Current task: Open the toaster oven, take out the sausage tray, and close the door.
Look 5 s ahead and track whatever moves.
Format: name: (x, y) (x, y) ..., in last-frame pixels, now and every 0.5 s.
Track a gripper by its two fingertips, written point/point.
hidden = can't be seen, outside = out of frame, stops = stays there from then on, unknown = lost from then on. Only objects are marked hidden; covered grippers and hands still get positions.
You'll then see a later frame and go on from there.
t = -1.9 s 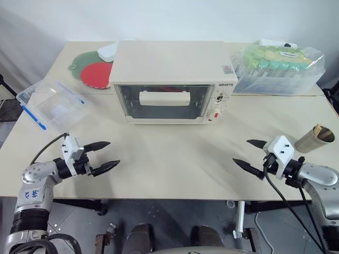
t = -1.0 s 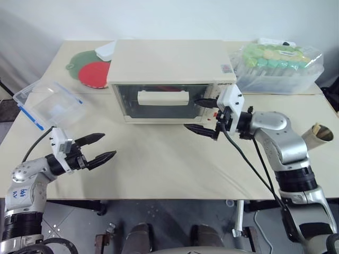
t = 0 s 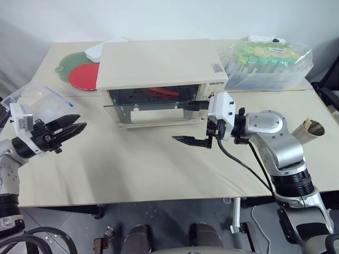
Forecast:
glass toaster oven door: (153, 113) (150, 116) (152, 118) (152, 117) (155, 117) (160, 117) (166, 117) (167, 116) (167, 118) (167, 130) (167, 142)
metal baking tray: (154, 92) (150, 93) (151, 94) (151, 94) (155, 94) (159, 93) (164, 93) stops
split red sausage: (164, 92) (160, 93) (161, 95) (161, 93) (163, 93) (167, 93) (171, 93) stops
left gripper: (81, 115)/(87, 124) (101, 111)/(101, 115) (116, 109)/(115, 112) (122, 105)/(120, 108) (126, 105)/(125, 108) (131, 106)/(129, 109) (135, 106)/(133, 109) (137, 106)/(135, 108) (140, 107)/(138, 110) (143, 122)/(142, 124) (143, 140)/(142, 142)
right gripper: (176, 106)/(172, 137) (172, 110)/(168, 141) (174, 115)/(169, 146) (174, 112)/(169, 142) (178, 112)/(174, 142) (183, 113)/(179, 143) (189, 113)/(184, 142) (194, 115)/(186, 140) (204, 131)/(198, 154) (230, 132)/(226, 159) (211, 113)/(205, 142)

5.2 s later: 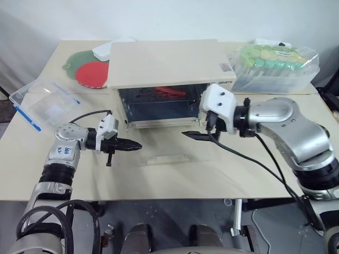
glass toaster oven door: (167, 144) (162, 146) (160, 147) (159, 147) (159, 147) (159, 147) (159, 147) (160, 147) (161, 146) (163, 146) (164, 146)
metal baking tray: (164, 92) (157, 93) (155, 93) (154, 93) (153, 93) (153, 93) (153, 94) (153, 97) (156, 107) (161, 117) (166, 126)
split red sausage: (171, 92) (164, 91) (162, 91) (161, 91) (161, 91) (160, 91) (161, 92) (162, 98) (166, 110) (172, 118) (178, 126)
smooth red sausage: hidden hidden hidden hidden hidden hidden hidden hidden (151, 96) (154, 105) (157, 114)
left gripper: (142, 146)/(141, 148) (120, 132)/(120, 134) (106, 127)/(108, 130) (99, 124)/(105, 128) (93, 119)/(108, 126) (94, 117)/(111, 125) (96, 115)/(113, 124) (97, 115)/(114, 124) (90, 116)/(105, 123) (92, 118)/(106, 126) (95, 121)/(107, 130)
right gripper: (189, 104)/(182, 132) (160, 98)/(157, 111) (147, 98)/(146, 105) (145, 99)/(144, 105) (147, 99)/(146, 104) (149, 99)/(148, 102) (150, 100)/(150, 103) (151, 107)/(151, 110) (156, 119)/(156, 123) (163, 129)/(164, 132) (170, 138)/(171, 141)

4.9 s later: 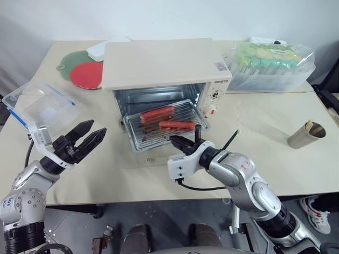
metal baking tray: (166, 125) (167, 132) (167, 136) (166, 135) (165, 136) (163, 140) (165, 148) (153, 148) (131, 154) (101, 165) (67, 180)
split red sausage: (177, 125) (181, 133) (181, 137) (181, 137) (179, 137) (178, 143) (180, 156) (172, 155) (153, 156) (128, 163) (97, 173)
smooth red sausage: (157, 113) (157, 120) (156, 122) (154, 122) (153, 122) (159, 141) (161, 153) (152, 151) (133, 157) (107, 169) (76, 184)
left gripper: (94, 120)/(106, 128) (101, 126)/(111, 136) (119, 141)/(124, 149) (138, 141)/(138, 144) (142, 140)/(140, 144) (141, 145)/(139, 149) (143, 152)/(141, 156) (133, 157)/(132, 160) (115, 166)/(114, 170) (86, 183)/(86, 187) (51, 202)/(52, 207)
right gripper: (169, 137)/(171, 140) (173, 144)/(174, 147) (173, 148)/(174, 150) (173, 147)/(174, 150) (171, 148)/(172, 151) (169, 150)/(173, 157) (168, 142)/(174, 168) (199, 137)/(200, 168) (210, 152)/(210, 159) (204, 156)/(204, 159) (196, 154)/(197, 157)

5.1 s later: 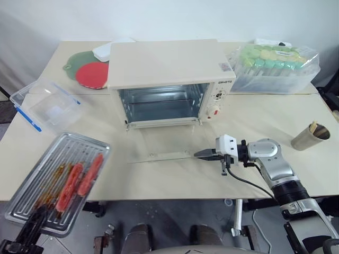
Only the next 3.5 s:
glass toaster oven door: (167, 143) (164, 127) (162, 103) (165, 103) (171, 103) (171, 103) (163, 103) (162, 103)
metal baking tray: (60, 183) (61, 187) (97, 180) (135, 171) (174, 162) (181, 160) (176, 160) (176, 160)
split red sausage: (91, 175) (91, 177) (123, 176) (155, 176) (187, 177) (194, 173) (191, 171) (191, 171)
smooth red sausage: (69, 187) (75, 190) (108, 185) (139, 178) (171, 172) (178, 168) (173, 168) (173, 168)
left gripper: (45, 206)/(46, 211) (50, 208)/(50, 212) (83, 195)/(82, 199) (116, 178)/(115, 182) (150, 161)/(148, 164) (157, 153)/(155, 156) (136, 147)/(134, 155) (102, 143)/(108, 162)
right gripper: (194, 154)/(195, 157) (191, 134)/(192, 136) (192, 123)/(192, 124) (200, 133)/(201, 135) (209, 139)/(209, 141) (215, 139)/(215, 141) (224, 140)/(224, 146) (236, 137)/(236, 162)

